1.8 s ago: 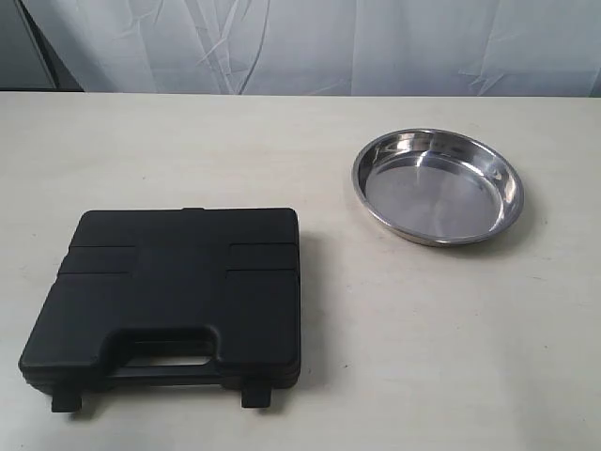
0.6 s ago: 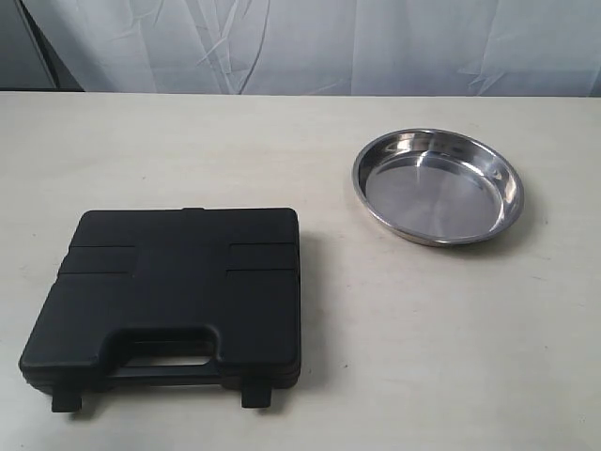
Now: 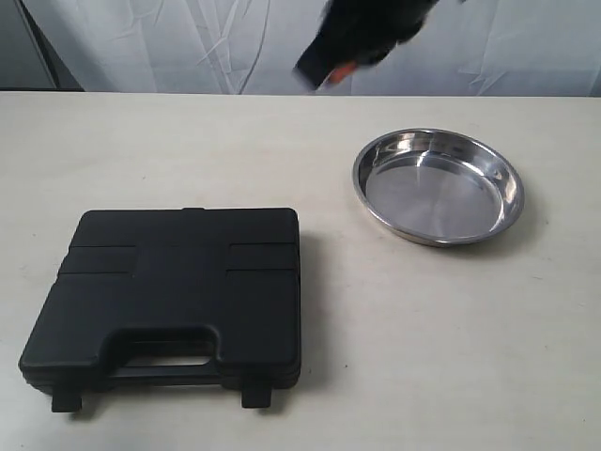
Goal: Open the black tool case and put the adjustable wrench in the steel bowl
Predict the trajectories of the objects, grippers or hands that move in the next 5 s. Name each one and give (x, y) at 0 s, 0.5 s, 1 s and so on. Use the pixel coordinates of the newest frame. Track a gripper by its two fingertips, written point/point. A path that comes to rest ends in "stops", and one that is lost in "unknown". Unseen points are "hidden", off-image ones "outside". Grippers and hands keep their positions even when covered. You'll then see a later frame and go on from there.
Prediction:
black tool case: (169, 299) (169, 299) (169, 299) (170, 301) (172, 302) (181, 278) (194, 242) (197, 238) stops
robot's right gripper: (290, 23)/(290, 23) (109, 356)/(117, 313) (94, 412)/(104, 358) (107, 395)/(110, 376) (108, 394)/(112, 374) (91, 314)/(95, 291) (137, 48)/(138, 41) (159, 36)/(169, 20) (110, 122)/(111, 122) (135, 296)/(135, 296) (266, 146)/(266, 146)

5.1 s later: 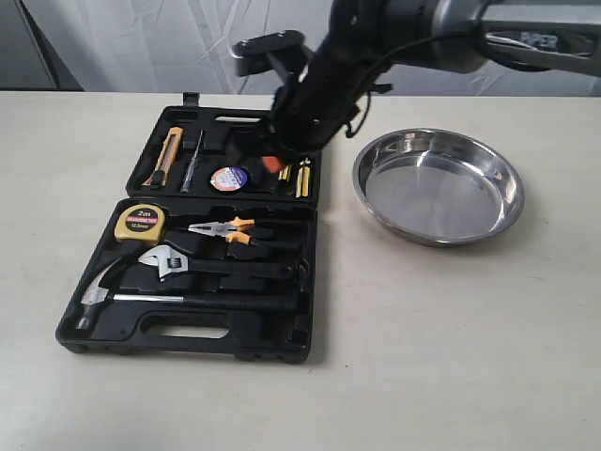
black tool case: (198, 238) (198, 238) (197, 235) (196, 229) (196, 227) (197, 228) (200, 231) (207, 237) (211, 240) stops
black-handled adjustable wrench: (215, 265) (215, 265) (214, 262) (213, 255) (213, 254) (214, 255) (220, 242) (233, 209) (341, 161) (432, 162) (433, 192)
robot's right gripper: (230, 137)/(230, 137) (158, 270)/(175, 245) (160, 272)/(177, 242) (160, 257)/(175, 229) (159, 244)/(174, 217) (159, 257)/(173, 230) (165, 257)/(174, 238) (140, 211)/(152, 193) (260, 115)/(275, 103) (390, 108)/(406, 102) (380, 155)/(400, 149)

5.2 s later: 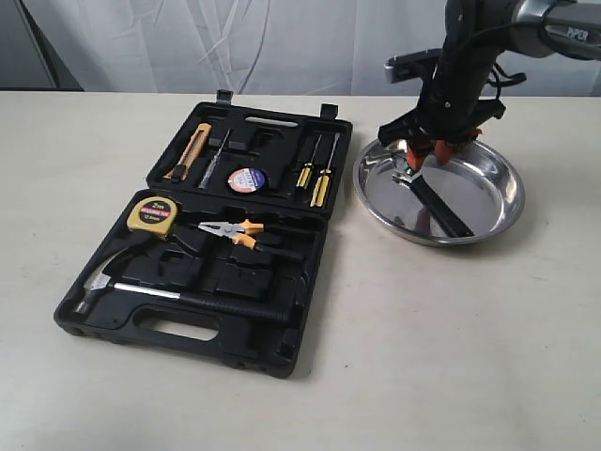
robot's right gripper: (377, 140)/(403, 133) (436, 115)/(436, 115) outside outside outside stops

